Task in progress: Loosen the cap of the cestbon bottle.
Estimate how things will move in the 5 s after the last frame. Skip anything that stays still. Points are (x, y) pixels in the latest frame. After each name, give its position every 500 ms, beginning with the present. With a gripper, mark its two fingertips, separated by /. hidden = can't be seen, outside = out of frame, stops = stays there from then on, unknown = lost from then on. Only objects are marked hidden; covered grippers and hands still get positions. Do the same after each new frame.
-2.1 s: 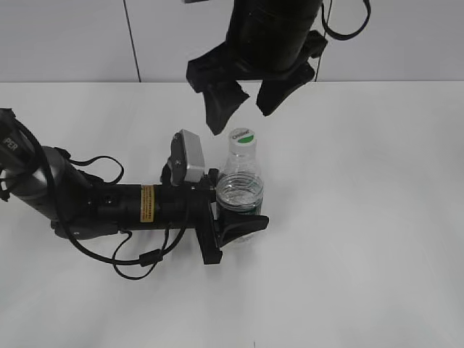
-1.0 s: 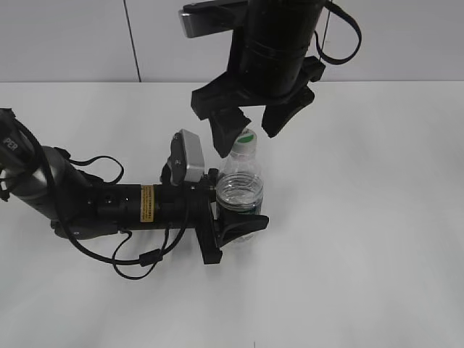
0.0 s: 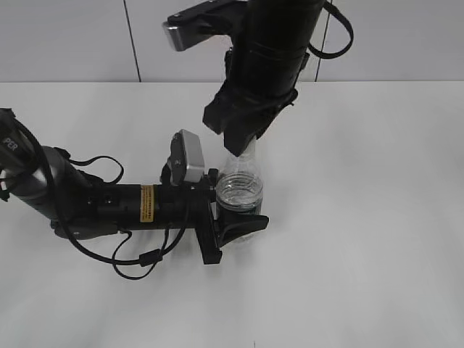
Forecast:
clear water bottle with green label: (240, 190) (240, 190) (240, 190) (244, 184) (244, 192) (244, 192) (242, 187) (241, 182) (240, 180) stops
white and green bottle cap: (243, 138) (243, 138) (243, 138) (246, 130) (251, 125) (260, 105) (338, 52) (425, 89) (423, 146) (407, 178) (400, 188)
robot's left gripper: (259, 196)/(266, 218) (259, 196)/(266, 218) (259, 196)/(266, 218) (262, 188)/(269, 211) (262, 200)/(268, 224) (261, 198)/(267, 221) (259, 192)/(267, 215) (258, 187)/(266, 209) (257, 187)/(266, 208) (256, 183)/(265, 204) (256, 183)/(265, 204)
robot's right gripper: (235, 149)/(249, 136) (242, 151)/(242, 133) (249, 150)/(242, 131) (253, 138)/(244, 118) (258, 134)/(246, 115) (266, 116)/(255, 95) (316, 55)/(329, 38) (431, 83)/(450, 76) (408, 150)/(425, 143) (397, 183)/(414, 179) (393, 189)/(408, 185)

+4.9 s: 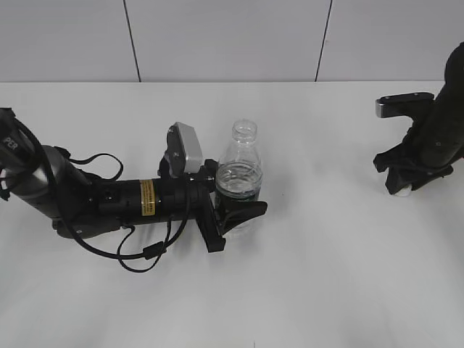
clear water bottle with green label: (239, 178) (239, 178) (237, 173) (231, 163) stops
robot's left gripper: (256, 183)/(265, 204) (256, 183)/(265, 203) (254, 178)/(264, 198) (246, 166)/(258, 183) (243, 168)/(256, 183) (243, 167)/(256, 184) (242, 167)/(258, 185) (242, 162)/(260, 182) (236, 129)/(256, 150) (232, 81)/(255, 103) outside
robot's right gripper: (393, 190)/(409, 186) (389, 190)/(416, 182) (389, 192)/(418, 183) (389, 192)/(418, 184) (389, 188)/(418, 180) (389, 187)/(418, 179) (389, 189)/(418, 182) stops

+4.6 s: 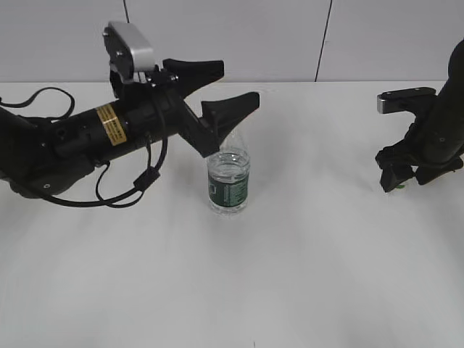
robot's left gripper: (230, 73)/(254, 95) outside (37, 72)/(74, 70) outside/(35, 106) outside/(12, 107) outside/(14, 86) outside outside stops
robot's right gripper: (389, 189)/(418, 182) (389, 191)/(418, 184) (388, 192)/(417, 184) (385, 191)/(414, 185) (385, 192)/(414, 186) (385, 190)/(415, 184) (387, 184)/(416, 178) (395, 156)/(426, 149) (400, 145)/(432, 138) (403, 137)/(436, 130) (433, 94)/outside

